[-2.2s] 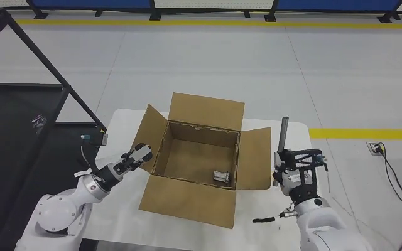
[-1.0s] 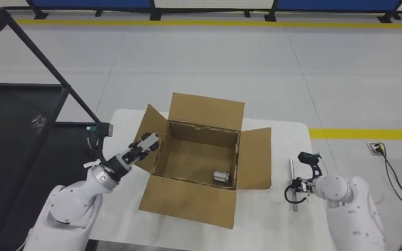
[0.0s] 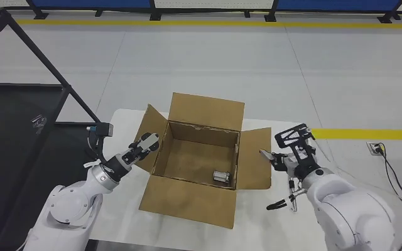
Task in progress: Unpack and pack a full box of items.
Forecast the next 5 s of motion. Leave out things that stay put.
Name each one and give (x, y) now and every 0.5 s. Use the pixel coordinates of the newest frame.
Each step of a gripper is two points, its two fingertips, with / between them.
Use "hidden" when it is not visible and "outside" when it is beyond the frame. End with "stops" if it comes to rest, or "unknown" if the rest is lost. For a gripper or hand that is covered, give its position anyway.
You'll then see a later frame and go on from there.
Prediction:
short metal cylinder: (221, 177) (221, 177) (221, 177) (221, 177) (218, 173) (210, 155) (205, 134) (205, 134) (203, 134) (200, 133) (206, 134)
robot's left gripper: (154, 138)/(156, 136) (128, 135)/(118, 134) (132, 135)/(122, 133) (133, 133)/(123, 129) (132, 133)/(122, 128) (134, 133)/(125, 128) (141, 134)/(134, 129) (141, 134)/(134, 129) (150, 135)/(149, 130) (142, 131)/(139, 125) (126, 131)/(123, 121)
robot's right gripper: (257, 153)/(300, 135) (205, 159)/(223, 125) (214, 179)/(227, 150) (213, 188)/(226, 160) (214, 183)/(220, 170) (206, 161)/(211, 153) (200, 136)/(204, 128) (201, 138)/(206, 130) (200, 140)/(208, 127) (196, 139)/(201, 130) (195, 139)/(199, 128)

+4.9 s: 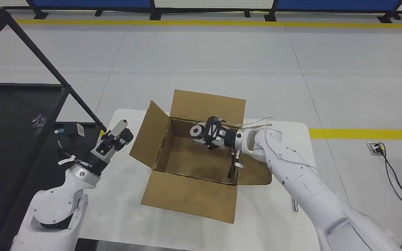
short metal cylinder: (198, 132) (238, 140) (293, 169) (286, 172) (281, 173) (273, 175) (270, 176) (267, 176) (264, 177) stops
robot's left gripper: (127, 131)/(124, 121) (134, 132)/(132, 124) (135, 125)/(134, 114) (137, 124)/(138, 113) (137, 124)/(138, 113) (137, 124)/(138, 113) (137, 124)/(138, 113) (137, 124)/(138, 113) (135, 125)/(135, 114) (128, 126)/(126, 115) (125, 129)/(122, 118)
robot's right gripper: (193, 139)/(197, 128) (229, 145)/(237, 133) (282, 171)/(289, 162) (278, 173)/(283, 167) (272, 174)/(278, 169) (269, 180)/(283, 166) (270, 183)/(288, 166) (273, 178)/(290, 162) (291, 168)/(306, 153) (273, 168)/(283, 147) (284, 158)/(284, 142)

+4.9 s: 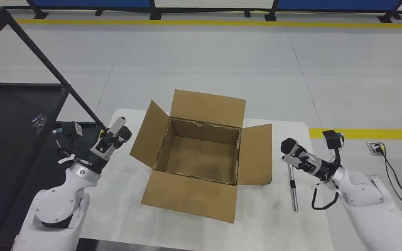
open cardboard box: (201, 155) (201, 155) (199, 154) (197, 153) (197, 153) (196, 153) (194, 153) stops
robot's left gripper: (125, 129)/(122, 118) (122, 128)/(117, 118) (111, 129)/(102, 118) (113, 129)/(104, 118) (119, 125)/(113, 114) (126, 125)/(123, 115) (127, 126)/(124, 116) (126, 127)/(123, 116) (127, 126)/(125, 116) (126, 127)/(125, 117) (129, 125)/(129, 115)
robot's right gripper: (284, 158)/(284, 142) (272, 147)/(270, 146) (250, 141)/(257, 148) (248, 134)/(256, 141) (281, 171)/(285, 155) (278, 177)/(282, 159) (256, 189)/(275, 163) (260, 182)/(280, 157) (263, 180)/(282, 155) (257, 182)/(272, 156) (254, 188)/(266, 161)

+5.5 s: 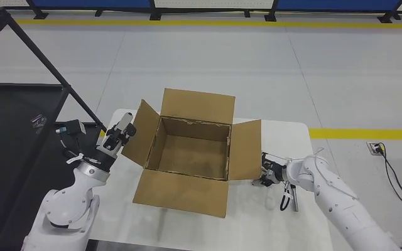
short metal cylinder: (259, 173) (261, 171) (281, 142) (240, 142) (205, 142) (196, 145) (187, 148) (187, 149) (186, 154) (176, 171) (172, 171)
robot's left gripper: (129, 125)/(129, 114) (129, 124)/(129, 114) (131, 123)/(132, 112) (125, 123)/(122, 112) (99, 129)/(88, 119) (119, 133)/(110, 124) (118, 127)/(109, 117) (105, 129)/(94, 119) stops
robot's right gripper: (253, 186)/(263, 163) (255, 178)/(261, 166) (272, 143)/(283, 137) (247, 137)/(261, 125) (191, 147)/(201, 134) (181, 147)/(191, 135) (179, 151)/(190, 141) (182, 156)/(193, 147) (181, 156)/(193, 147) (192, 153)/(192, 153) (174, 151)/(181, 145)

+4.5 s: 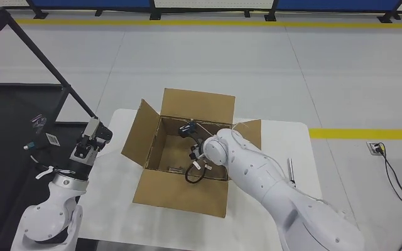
open cardboard box: (192, 152) (192, 152) (192, 152) (192, 152) (192, 152) (191, 152) (193, 155) (200, 159) (207, 161) stops
short metal cylinder: (176, 171) (172, 171) (168, 171) (168, 171) (168, 171) (168, 171) (170, 174) (175, 178) (180, 179) stops
robot's left gripper: (105, 129)/(94, 119) (105, 129)/(94, 119) (106, 134)/(103, 123) (110, 134)/(110, 123) (109, 133)/(109, 122) (106, 133)/(104, 122) (109, 131)/(107, 120) (112, 130)/(111, 119) (114, 129)/(114, 119) (116, 129)/(117, 118) (122, 125)/(124, 115)
robot's right gripper: (192, 153)/(192, 153) (174, 151)/(181, 145) (171, 158)/(201, 130) (252, 146)/(281, 138) (257, 150)/(269, 149) (250, 146)/(258, 148) (254, 152)/(254, 152) (261, 157)/(261, 157) (266, 159)/(268, 159) (280, 156)/(300, 160) (277, 161)/(302, 165)

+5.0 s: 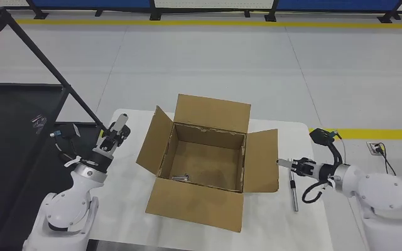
long metal rod: (292, 184) (292, 184) (292, 184) (292, 184) (292, 184) (293, 184) (293, 184) (295, 181) (290, 174) (256, 152) (223, 131)
robot's right gripper: (277, 161)/(302, 165) (286, 172)/(318, 183) (283, 174)/(313, 186) (284, 177)/(319, 182) (288, 182)/(309, 184) (287, 182)/(303, 184) (289, 184)/(300, 185) (290, 185)/(297, 186) (299, 170)/(301, 170) (305, 134)/(308, 134) (220, 134)/(222, 133)

